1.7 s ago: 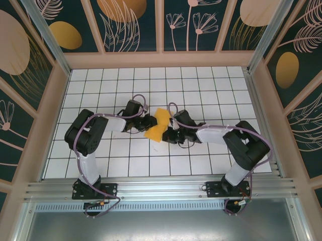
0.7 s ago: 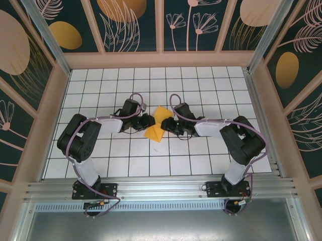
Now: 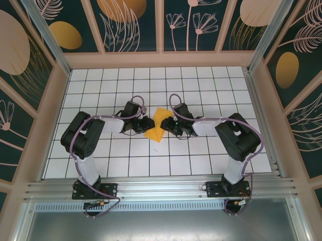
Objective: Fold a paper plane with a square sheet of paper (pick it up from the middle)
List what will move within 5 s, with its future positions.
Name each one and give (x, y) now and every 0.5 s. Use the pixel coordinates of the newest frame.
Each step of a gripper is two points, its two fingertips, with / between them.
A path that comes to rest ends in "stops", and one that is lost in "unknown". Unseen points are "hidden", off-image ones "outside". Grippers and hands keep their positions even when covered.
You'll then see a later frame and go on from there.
orange paper sheet: (158, 124) (158, 124) (158, 124) (164, 127) (172, 129) (171, 129) (169, 129) (168, 129) (168, 129) stops
robot's left gripper: (153, 127)/(155, 126) (153, 127)/(155, 126) (152, 127)/(155, 126) (143, 115)/(147, 113) (121, 112)/(126, 109) (116, 114)/(121, 110) (146, 120)/(149, 118) (157, 123)/(160, 121) (163, 126)/(165, 125) (163, 129)/(165, 128) (163, 129)/(166, 128)
robot's right gripper: (162, 126)/(167, 129) (160, 125)/(164, 127) (161, 126)/(162, 126) (176, 116)/(176, 116) (175, 128)/(176, 127) (160, 133)/(167, 133) (173, 129)/(175, 130) (168, 142)/(168, 142) (168, 146)/(169, 146) stops

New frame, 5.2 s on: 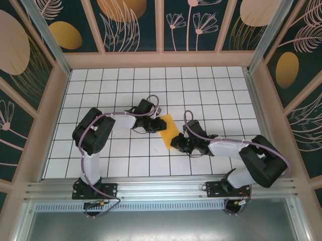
robot's left gripper: (164, 129)/(166, 129) (166, 123)/(170, 124) (163, 121)/(167, 122) (158, 129)/(165, 132) (169, 134)/(178, 142) (172, 135)/(181, 143) (174, 136)/(176, 138) (174, 136)/(174, 136) (172, 139)/(172, 140) (172, 140)/(172, 140) (171, 136)/(171, 136)
robot's right gripper: (171, 145)/(173, 146) (183, 131)/(188, 134) (177, 129)/(183, 132) (177, 124)/(179, 125) (178, 126)/(178, 126) (178, 125)/(178, 126) (178, 125)/(178, 126) (177, 125)/(179, 126) (178, 116)/(180, 117) (172, 121)/(173, 122) (170, 124)/(171, 124)

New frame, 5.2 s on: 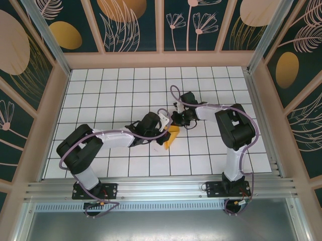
robot's right gripper: (170, 124)/(171, 124) (170, 124)/(171, 124) (170, 124)/(171, 124) (170, 124)/(171, 124) (170, 124)/(171, 124) (170, 124)/(171, 124) (169, 124)/(171, 124) (177, 121)/(178, 121) (171, 130)/(171, 130) (172, 133)/(172, 133) (174, 128)/(175, 128)

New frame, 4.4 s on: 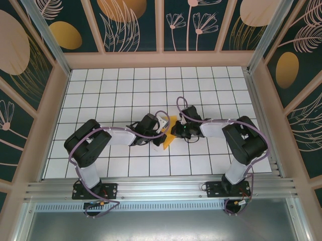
robot's right gripper: (172, 133)/(172, 133) (174, 128)/(175, 128) (175, 132)/(176, 132) (177, 131)/(177, 131) (175, 130)/(176, 130) (173, 135)/(173, 135) (171, 135)/(172, 135) (171, 138)/(171, 139) (168, 140)/(169, 140) (168, 141)/(169, 141) (165, 144)/(166, 145)

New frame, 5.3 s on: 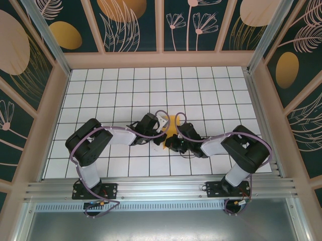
robot's left gripper: (165, 137)/(165, 137) (165, 136)/(165, 136) (165, 136)/(165, 136) (165, 136)/(165, 136) (160, 132)/(167, 136) (159, 125)/(162, 126) (162, 131)/(163, 132) stops
robot's right gripper: (165, 144)/(166, 144) (163, 145)/(164, 146) (164, 146)/(164, 146) (162, 146)/(163, 147) (177, 131)/(178, 132) (168, 130)/(169, 130) (167, 130)/(168, 130) (167, 131)/(168, 132) (170, 132)/(171, 132) (171, 134)/(172, 134) (173, 133)/(174, 133)

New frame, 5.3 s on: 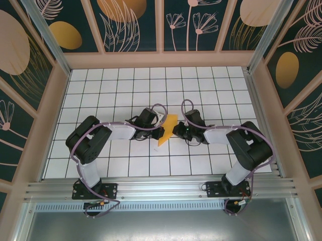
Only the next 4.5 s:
robot's left gripper: (163, 132)/(163, 133) (163, 132)/(163, 133) (162, 132)/(163, 133) (162, 129)/(163, 130) (161, 132)/(162, 132) (161, 131)/(161, 132) (161, 131)/(161, 131) (161, 131)/(162, 131) (158, 127)/(163, 129) (158, 126)/(161, 127)
robot's right gripper: (174, 131)/(175, 132) (174, 131)/(175, 131) (174, 131)/(175, 131) (174, 130)/(175, 131) (173, 128)/(174, 128) (165, 133)/(166, 133) (165, 136)/(166, 136) (164, 139)/(165, 139) (162, 138)/(163, 139) (160, 136)/(161, 137)

